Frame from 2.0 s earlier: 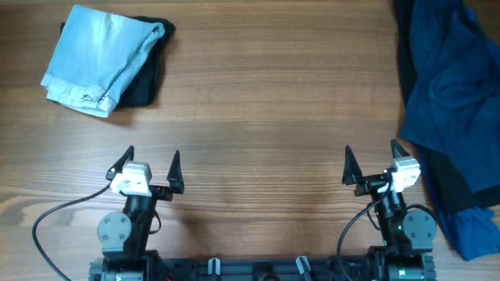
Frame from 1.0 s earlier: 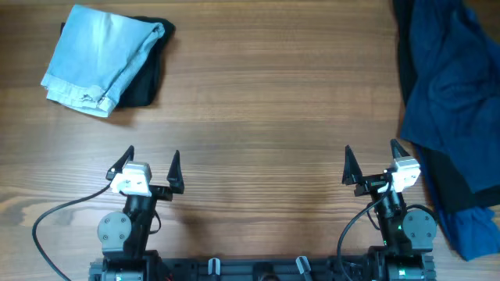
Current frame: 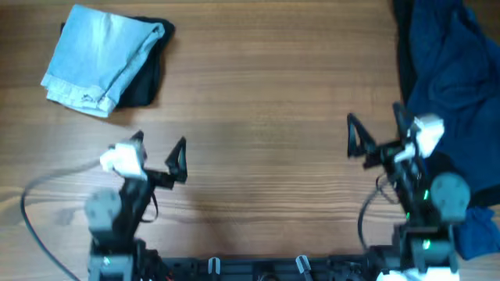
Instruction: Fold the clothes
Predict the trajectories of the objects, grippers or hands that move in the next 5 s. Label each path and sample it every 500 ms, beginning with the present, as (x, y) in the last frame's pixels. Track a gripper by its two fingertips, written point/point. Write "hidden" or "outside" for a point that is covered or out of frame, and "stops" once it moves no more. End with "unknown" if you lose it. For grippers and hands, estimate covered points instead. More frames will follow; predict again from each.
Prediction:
dark blue shorts: (456, 95) (456, 95) (455, 94) (455, 94) (387, 107) (319, 120) (264, 132) stops
robot's left gripper: (143, 132)/(182, 139) (163, 76)/(195, 68) (207, 67)/(243, 69) (237, 82)/(270, 88) (204, 53)/(239, 55) (161, 59)/(196, 53) (140, 57)/(176, 48) (171, 56)/(207, 52) (172, 59)/(207, 55) (172, 60)/(207, 56) (172, 72)/(207, 67)
robot's right gripper: (351, 113)/(393, 101) (355, 14)/(398, 6) (469, 32)/(498, 52) (462, 64)/(463, 65) (421, 7)/(422, 8) (252, 62)/(253, 62) (183, 138)/(209, 118) (323, 75)/(357, 83) (343, 83)/(368, 90) (345, 65)/(345, 65) (318, 111)/(328, 112)

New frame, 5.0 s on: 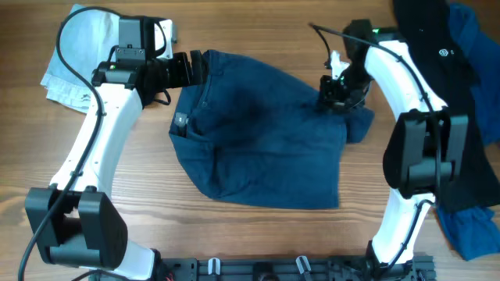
dark blue shorts: (263, 134) (273, 128) (284, 116) (283, 118) (281, 121) (273, 130) (273, 130) (273, 130) (273, 131) (275, 133) (272, 137)
robot's left gripper: (172, 72)/(207, 67) (172, 72)/(207, 67) (172, 71)/(207, 66) (214, 131)/(247, 141) (205, 175)/(205, 175) (164, 159)/(199, 139) (179, 167)/(204, 155) (199, 194)/(206, 191) (196, 188)/(208, 183) stops
robot's right gripper: (318, 111)/(328, 112) (325, 83)/(330, 84) (337, 39)/(371, 48) (367, 44)/(406, 53) (366, 42)/(404, 51) (377, 63)/(419, 75) (359, 153)/(383, 162) (355, 168)/(373, 175) (360, 161)/(371, 164) (375, 176)/(376, 177) (365, 199)/(366, 199)

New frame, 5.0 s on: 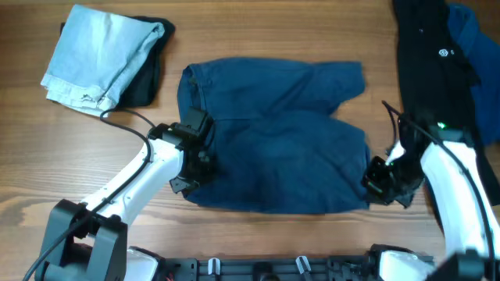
dark blue shorts: (272, 137) (276, 144) (276, 144) (276, 144) (276, 143) (277, 117) (277, 116) (274, 116) (260, 121) (254, 123) (252, 123)
robot's left gripper: (194, 187)/(204, 183) (183, 187)/(217, 173) (177, 54)/(213, 48) (221, 75)/(224, 75) (221, 89)/(221, 89) (200, 35)/(203, 34) (191, 105)/(207, 101) (208, 132)/(221, 128) (205, 126)/(205, 126) (180, 126)/(180, 126) (180, 124)/(180, 124)
robot's right gripper: (365, 199)/(366, 199) (366, 165)/(398, 192) (340, 59)/(375, 62) (328, 67)/(328, 67) (316, 93)/(316, 93) (311, 52)/(312, 52) (310, 60)/(341, 62) (292, 76)/(317, 76) (292, 79)/(317, 79) (310, 105)/(334, 110) (321, 70)/(343, 72)

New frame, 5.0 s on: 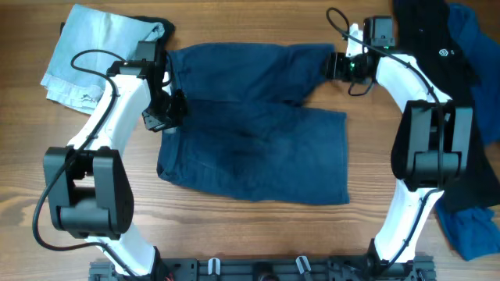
dark blue shorts: (252, 123) (249, 123) (248, 126) (250, 124) (253, 122) (255, 123) (257, 126) (257, 126) (258, 125) (262, 121) (265, 117)
robot's left gripper: (180, 124)/(180, 124) (172, 124)/(172, 124) (153, 140)/(176, 129) (169, 109)/(199, 99) (173, 108)/(203, 100) (173, 109)/(203, 101) (173, 111)/(203, 102) (173, 111)/(203, 102) (173, 111)/(203, 103) (173, 111)/(203, 103) (155, 106)/(191, 94)
robot's right gripper: (321, 70)/(343, 72) (334, 71)/(335, 71) (336, 66)/(357, 73) (302, 92)/(308, 93) (307, 62)/(307, 62) (304, 76)/(304, 76) (316, 121)/(317, 121) (338, 38)/(365, 45) (328, 65)/(340, 69) (335, 5)/(335, 5) (356, 20)/(390, 30)

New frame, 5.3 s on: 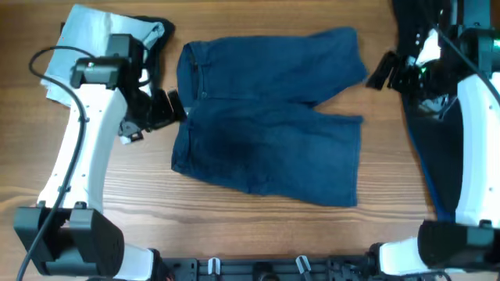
dark blue shorts: (267, 115) (267, 115) (270, 113) (270, 113) (268, 104) (266, 94) (254, 85) (246, 81) stops
robot's left gripper: (144, 135)/(182, 119) (185, 185)/(208, 171) (180, 170)/(197, 151) (190, 161)/(190, 161) (178, 164)/(178, 164) (187, 105)/(187, 105) (162, 55)/(162, 55) (161, 38)/(185, 14) (183, 84)/(215, 70) (186, 87)/(217, 73) (187, 93)/(218, 80)
robot's right gripper: (369, 84)/(407, 105) (327, 184)/(348, 206) (328, 189)/(342, 211) (330, 197)/(330, 197) (344, 213)/(344, 214) (332, 110)/(333, 110) (346, 61)/(346, 61) (341, 62)/(341, 63) (319, 78)/(324, 81) (303, 93)/(304, 93) (318, 28)/(319, 28)

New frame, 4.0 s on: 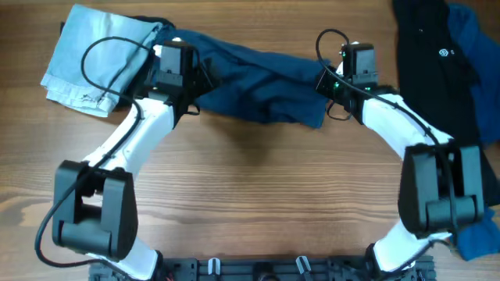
dark blue shorts: (245, 80) (246, 79) (247, 79) (248, 78) (264, 84) (280, 90) (293, 88) (295, 81) (291, 85) stops
robot's left gripper: (183, 84)/(215, 70) (186, 87)/(217, 73) (187, 93)/(218, 80) (181, 78)/(214, 63) (180, 84)/(213, 70) (204, 64)/(206, 63) (213, 82)/(218, 81) (209, 82)/(216, 79) (190, 78)/(190, 78) (183, 64)/(189, 62) (190, 86)/(204, 79)
robot's right gripper: (319, 78)/(324, 81) (303, 93)/(304, 93) (318, 28)/(319, 28) (317, 91)/(343, 106) (315, 105)/(315, 105) (358, 125)/(359, 125) (375, 88)/(375, 88) (368, 105)/(369, 105) (388, 61)/(389, 62) (366, 85)/(366, 85) (366, 91)/(366, 91)

